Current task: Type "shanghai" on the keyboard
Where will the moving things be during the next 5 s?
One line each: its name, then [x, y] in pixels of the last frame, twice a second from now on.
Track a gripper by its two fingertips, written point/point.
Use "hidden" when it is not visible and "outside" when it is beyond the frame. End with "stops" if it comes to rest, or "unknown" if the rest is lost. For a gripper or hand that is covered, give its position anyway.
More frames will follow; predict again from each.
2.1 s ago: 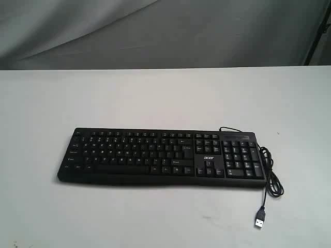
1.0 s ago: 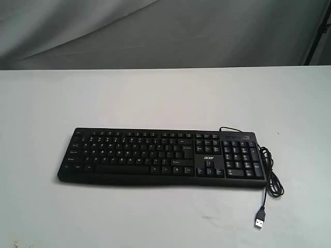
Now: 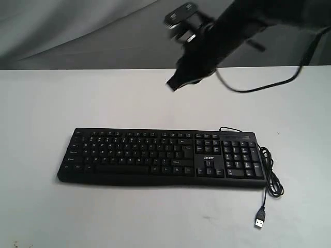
robot's right gripper: [173, 87]/[173, 87] [88, 128]/[88, 128] [86, 145]/[86, 145] [88, 149]/[88, 149] [89, 149]/[89, 149] [89, 151]/[89, 151] [112, 129]/[112, 129] [132, 142]/[132, 142] [128, 149]/[128, 149] [123, 150]/[123, 150] [123, 149]/[123, 149]

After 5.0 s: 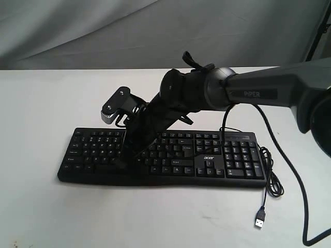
robot's right gripper: [123, 149]/[123, 149] [124, 149]/[124, 149] [105, 133]/[105, 133] [80, 146]/[80, 146] [83, 150]/[83, 150] [83, 148]/[83, 148] [120, 135]/[120, 135] [128, 151]/[128, 151] [126, 154]/[126, 154] [127, 157]/[127, 157] [127, 158]/[127, 158]

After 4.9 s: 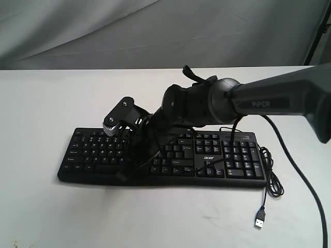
robot's right gripper: [127, 159]/[127, 159] [112, 143]/[112, 143] [115, 150]/[115, 150] [116, 148]/[116, 148] [116, 151]/[116, 151] [124, 147]/[124, 147] [124, 148]/[124, 148] [127, 151]/[127, 151] [125, 149]/[125, 149] [111, 139]/[111, 139] [78, 144]/[78, 144]

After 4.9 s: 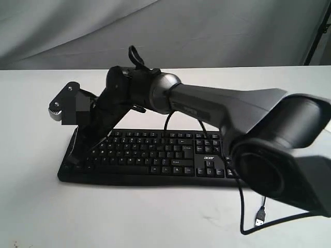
robot's right gripper: [80, 143]/[80, 143] [81, 147]/[81, 147] [83, 150]/[83, 150] [128, 138]/[128, 138] [141, 142]/[141, 142] [140, 139]/[140, 139] [142, 143]/[142, 143] [141, 144]/[141, 144] [141, 113]/[141, 113] [158, 24]/[158, 24] outside

